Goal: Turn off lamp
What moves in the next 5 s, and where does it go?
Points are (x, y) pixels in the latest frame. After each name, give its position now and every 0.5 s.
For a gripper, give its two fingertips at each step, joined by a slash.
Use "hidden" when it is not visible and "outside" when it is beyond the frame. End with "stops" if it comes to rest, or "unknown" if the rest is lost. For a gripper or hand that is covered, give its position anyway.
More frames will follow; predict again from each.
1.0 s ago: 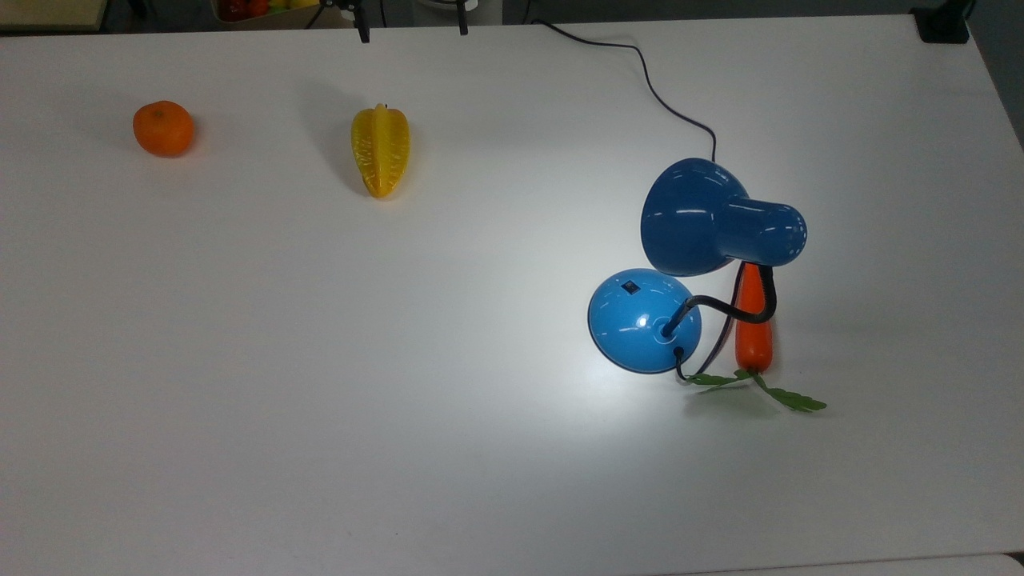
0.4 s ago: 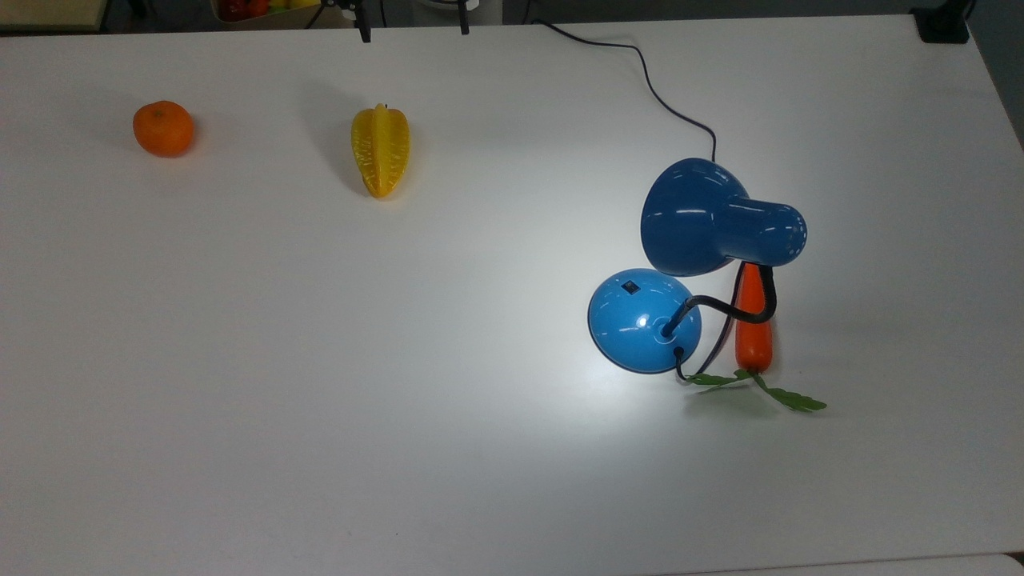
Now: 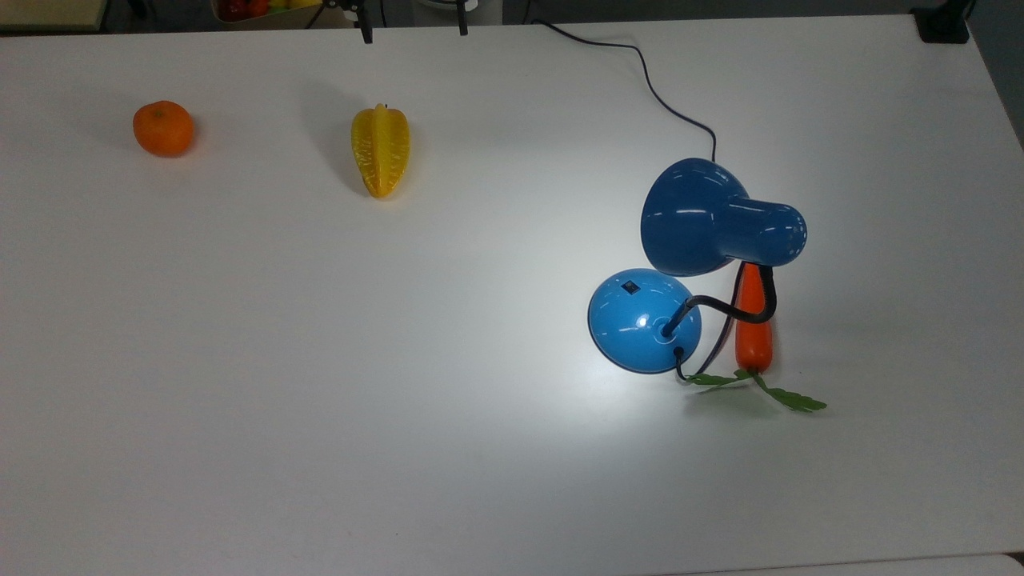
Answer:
black robot gripper: (368, 42)/(464, 34) (411, 48)/(425, 46) (424, 50)/(432, 49) (476, 78)/(484, 78) (523, 113)/(531, 112) (561, 167)/(567, 166) (579, 207)/(586, 205) (600, 240)/(607, 237) (619, 261)/(626, 258) (624, 273)/(630, 270) (623, 285)/(630, 282)

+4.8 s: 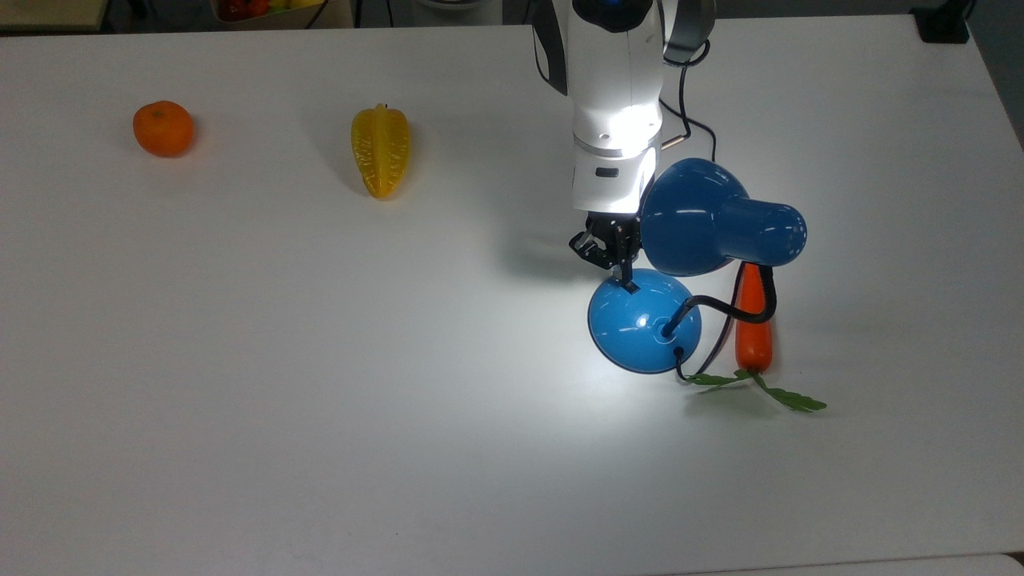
black robot gripper: (624, 285)/(630, 282) (622, 286)/(629, 283) (622, 286)/(629, 283) (622, 286)/(629, 283) (628, 288)/(635, 285) (632, 290)/(638, 286) (628, 287)/(634, 284) (603, 242)/(613, 237) (563, 187)/(597, 172) (506, 115)/(584, 91) (456, 41)/(549, 31)

